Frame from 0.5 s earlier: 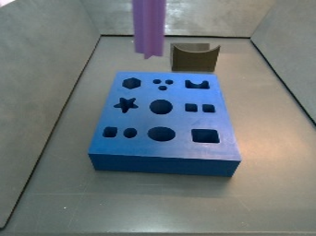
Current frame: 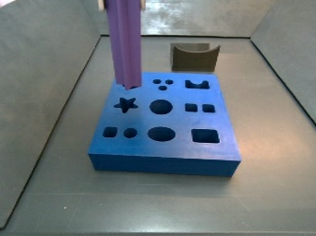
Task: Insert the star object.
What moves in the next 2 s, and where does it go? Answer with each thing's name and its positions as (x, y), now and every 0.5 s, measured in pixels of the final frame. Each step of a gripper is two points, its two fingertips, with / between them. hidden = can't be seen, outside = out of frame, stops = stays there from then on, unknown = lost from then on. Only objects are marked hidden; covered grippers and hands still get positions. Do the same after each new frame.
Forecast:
purple star peg: (125, 36) (125, 59) (123, 64) (122, 64) (124, 66)
robot gripper: (103, 11)/(143, 10) (106, 41)/(141, 40) (103, 48)/(138, 47) (103, 48)/(137, 47) (106, 50)/(140, 49)

